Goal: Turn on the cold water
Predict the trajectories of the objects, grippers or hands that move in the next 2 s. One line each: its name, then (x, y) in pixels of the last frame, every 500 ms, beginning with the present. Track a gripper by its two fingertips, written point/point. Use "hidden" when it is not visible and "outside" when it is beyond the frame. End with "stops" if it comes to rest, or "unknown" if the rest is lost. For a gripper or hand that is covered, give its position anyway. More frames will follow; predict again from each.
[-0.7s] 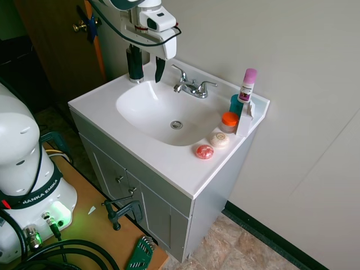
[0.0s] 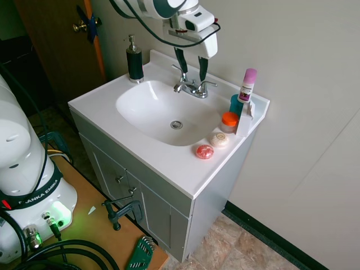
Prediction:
gripper: (196, 80)/(179, 72) (226, 78)/(211, 72) (230, 84)/(216, 79) (225, 92)/(211, 85) (203, 89)/(189, 81)

